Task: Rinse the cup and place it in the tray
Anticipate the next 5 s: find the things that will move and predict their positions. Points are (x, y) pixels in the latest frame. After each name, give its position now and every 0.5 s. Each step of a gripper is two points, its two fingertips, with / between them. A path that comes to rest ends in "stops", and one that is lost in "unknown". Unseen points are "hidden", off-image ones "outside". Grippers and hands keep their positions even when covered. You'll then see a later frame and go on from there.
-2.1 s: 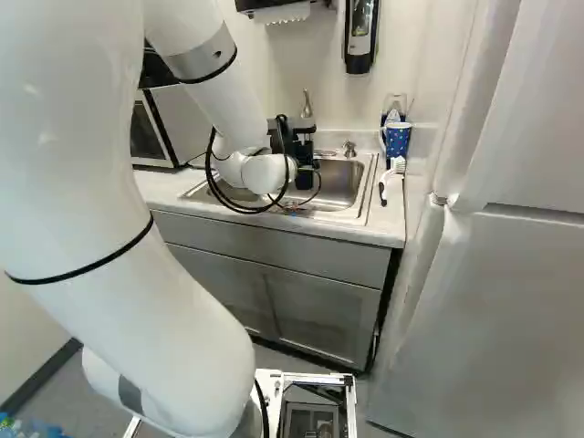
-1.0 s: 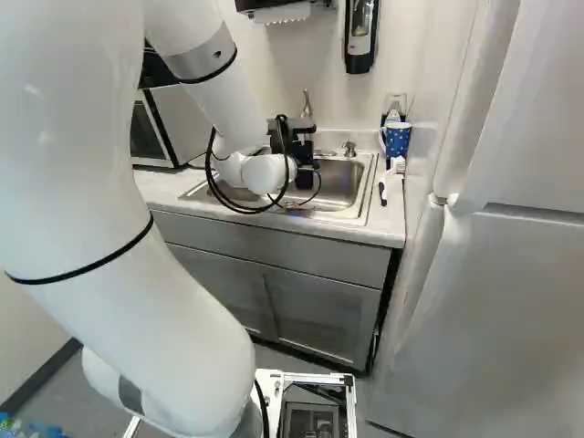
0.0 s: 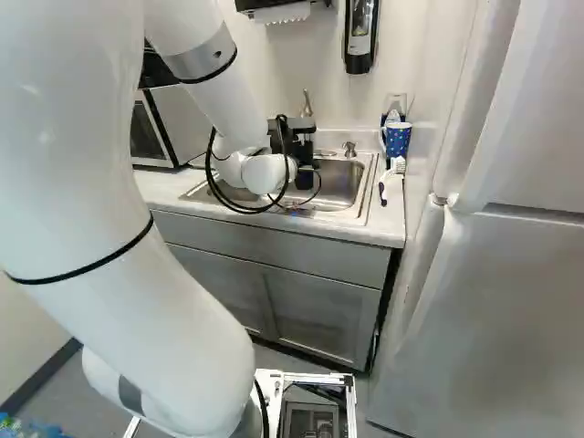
dark blue cup: (303, 165) (294, 164) (285, 164) (275, 160) (263, 152) (251, 143) (242, 137) stops
black robot gripper: (292, 158)/(314, 159) (283, 158)/(305, 158) (274, 157)/(296, 158) (263, 154)/(286, 155) (251, 146)/(274, 147) (239, 138)/(262, 138) (230, 131)/(254, 132) (228, 128)/(252, 131) (230, 126)/(252, 135) (232, 124)/(250, 139) (234, 123)/(247, 141)

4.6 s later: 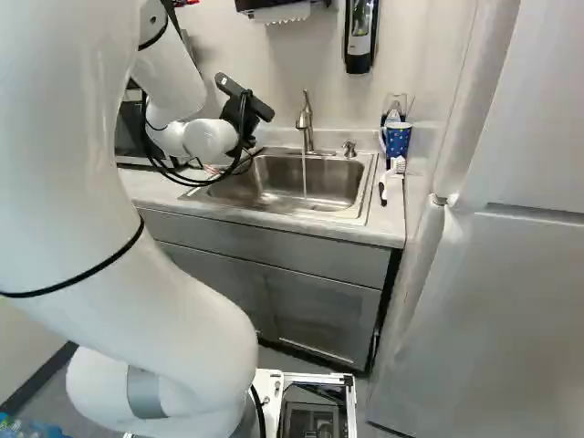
black robot gripper: (233, 123)/(249, 140) (234, 123)/(247, 141) (236, 122)/(245, 143) (238, 121)/(242, 144) (240, 121)/(238, 145) (243, 121)/(235, 145) (243, 121)/(235, 145) (243, 121)/(235, 145) (241, 121)/(237, 145) (239, 121)/(241, 145) (237, 122)/(244, 144)

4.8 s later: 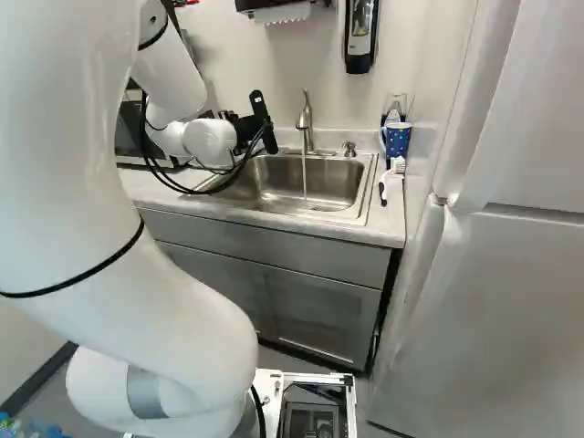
dark blue cup: (243, 136) (242, 135) (242, 135) (241, 135) (240, 135) (239, 134) (238, 133) (233, 129) (226, 128) (226, 134) (225, 139)
black robot gripper: (237, 121)/(243, 144) (236, 122)/(245, 143) (234, 123)/(248, 141) (231, 125)/(250, 138) (229, 127)/(252, 134) (227, 129)/(252, 130) (226, 128)/(251, 128) (221, 124)/(245, 124) (214, 123)/(238, 123) (214, 130)/(237, 130) (214, 135)/(237, 135)

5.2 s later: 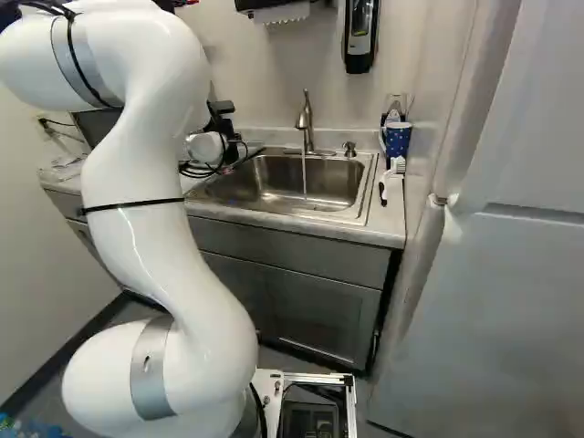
black robot gripper: (214, 137)/(237, 137) (208, 137)/(243, 137) (204, 135)/(248, 136) (205, 127)/(255, 128) (204, 118)/(254, 119) (203, 109)/(252, 109) (206, 99)/(255, 99) (214, 88)/(264, 88) (225, 78)/(275, 78) (237, 70)/(287, 69) (246, 65)/(296, 64)

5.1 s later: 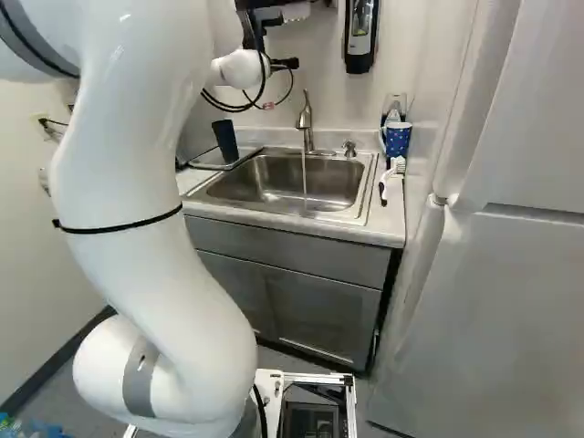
black robot gripper: (248, 64)/(297, 63) (253, 69)/(301, 69) (257, 75)/(305, 76) (260, 80)/(308, 81) (260, 83)/(308, 84) (260, 85)/(307, 86) (258, 91)/(306, 92) (259, 91)/(307, 92) (262, 87)/(311, 87) (262, 91)/(314, 91) (260, 103)/(315, 103)

